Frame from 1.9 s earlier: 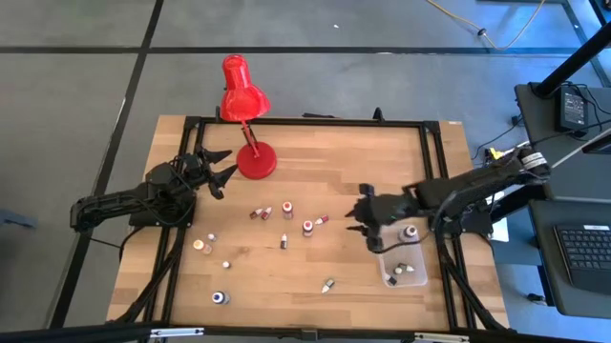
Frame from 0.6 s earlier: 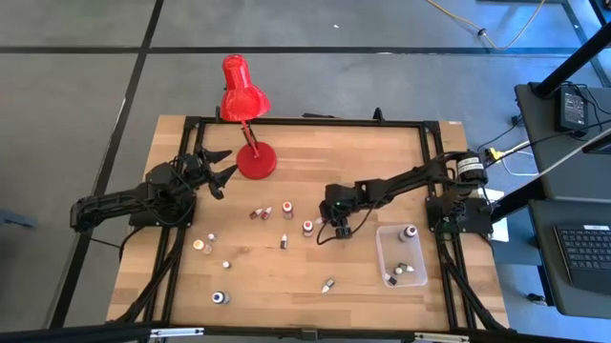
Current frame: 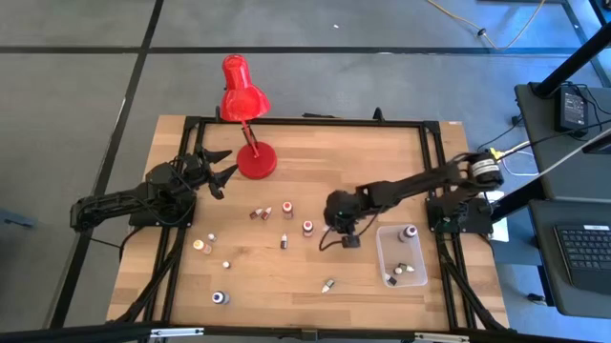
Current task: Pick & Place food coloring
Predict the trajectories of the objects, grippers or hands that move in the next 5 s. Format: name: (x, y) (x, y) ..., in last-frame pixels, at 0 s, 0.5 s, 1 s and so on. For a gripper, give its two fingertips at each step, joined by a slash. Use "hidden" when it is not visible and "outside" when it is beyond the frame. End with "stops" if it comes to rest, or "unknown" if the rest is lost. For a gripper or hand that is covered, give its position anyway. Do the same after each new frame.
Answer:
small red dropper bottle: (330, 226) hidden hidden hidden hidden hidden (398, 271) stops
robot's right gripper: (333, 230)/(332, 227) (376, 256)/(376, 252) (399, 268)/(400, 264) (401, 272)/(402, 268) (399, 276)/(401, 269) (371, 253)/(371, 244) (343, 263)/(338, 256) (336, 281)/(329, 275) (334, 291)/(327, 285) stops

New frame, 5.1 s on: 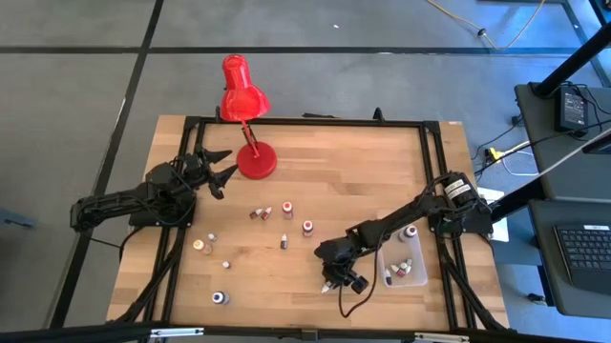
small green dropper bottle: (328, 285) (328, 285) hidden hidden hidden hidden hidden hidden (393, 252) (393, 252) hidden
robot's left gripper: (232, 152)/(238, 165) (232, 152)/(238, 165) (232, 152)/(238, 165) (232, 152)/(238, 165) (232, 152)/(238, 165) (233, 152)/(238, 165) (233, 152)/(238, 165) (232, 151)/(239, 165) (247, 186)/(244, 202) (267, 210)/(262, 228) (277, 240)/(271, 256)
robot's right gripper: (335, 288)/(329, 282) (333, 286)/(329, 281) (338, 277)/(335, 273) (385, 261)/(385, 256) (402, 267)/(403, 263) (403, 265)/(404, 261) (413, 268)/(413, 256) (385, 215)/(387, 202) (389, 208)/(392, 194) (363, 242)/(360, 227) (352, 259)/(347, 244)

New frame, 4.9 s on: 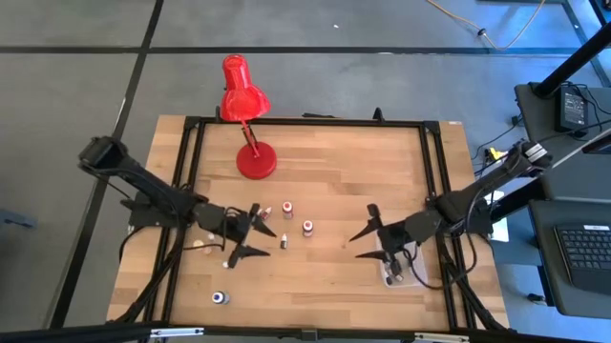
robot's left gripper: (277, 238)/(271, 255) (280, 232)/(276, 248) (281, 221)/(280, 238) (282, 217)/(285, 232) (295, 226)/(295, 242) (301, 227)/(302, 242) stops
robot's right gripper: (356, 256)/(351, 242) (328, 238)/(329, 225) (318, 224)/(319, 212) (316, 230)/(315, 217) (311, 231)/(311, 219) stops

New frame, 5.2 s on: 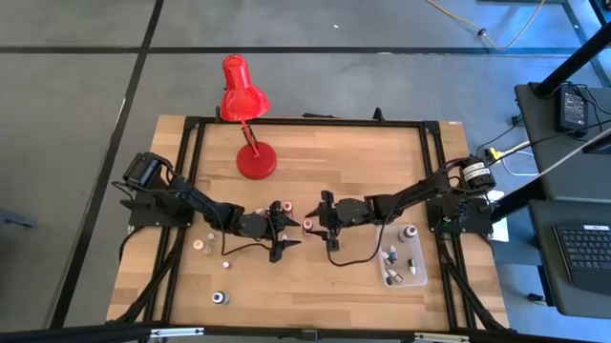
large red food coloring bottle: (307, 228) (307, 229) (340, 230) (373, 231) (393, 233) (391, 235) (392, 235) (392, 235) stops
robot's right gripper: (306, 232)/(305, 218) (306, 229)/(305, 223) (347, 239)/(346, 231) (387, 228)/(388, 221) (390, 232)/(392, 225) (387, 234)/(390, 227) (388, 234)/(391, 227) (389, 235)/(393, 228) (389, 236)/(394, 226) (390, 235)/(396, 224) (393, 232)/(399, 220)

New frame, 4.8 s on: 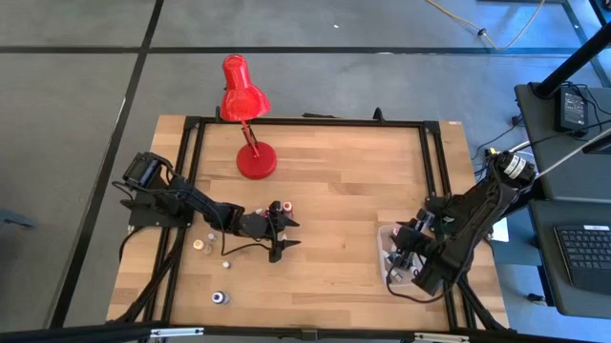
robot's left gripper: (301, 226)/(302, 242) (301, 226)/(302, 242) (292, 248)/(288, 262) (280, 210)/(284, 225) (279, 199)/(285, 213) (279, 199)/(285, 213) (280, 200)/(286, 214) (283, 195)/(288, 210) (287, 197)/(292, 211) (292, 198)/(296, 210) (294, 200)/(296, 207)
robot's right gripper: (391, 234)/(397, 222) (394, 227)/(400, 216) (381, 228)/(387, 216) (378, 222)/(385, 209) (377, 219)/(384, 207) stops

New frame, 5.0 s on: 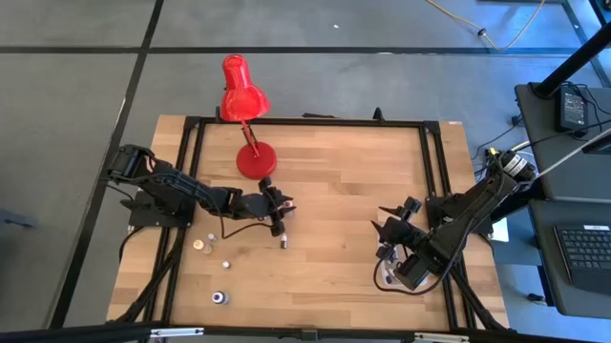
large red food coloring bottle: (287, 208) (319, 208) (341, 210) (348, 211) (348, 212) (347, 212) (347, 212) (347, 212) hidden hidden hidden
robot's left gripper: (294, 200)/(296, 207) (323, 199)/(325, 207) (356, 202)/(357, 209) (355, 204)/(356, 212) (355, 204)/(356, 216) (323, 203)/(323, 217) (305, 215)/(307, 229) (302, 223)/(304, 237) stops
robot's right gripper: (373, 220)/(380, 208) (375, 218)/(382, 206) (378, 219)/(384, 207) (380, 222)/(386, 210) (380, 223)/(387, 211) (371, 226)/(375, 213) (352, 220)/(351, 206) (348, 214)/(347, 201) (348, 217)/(347, 204) (350, 214)/(349, 207) (353, 218)/(353, 211)

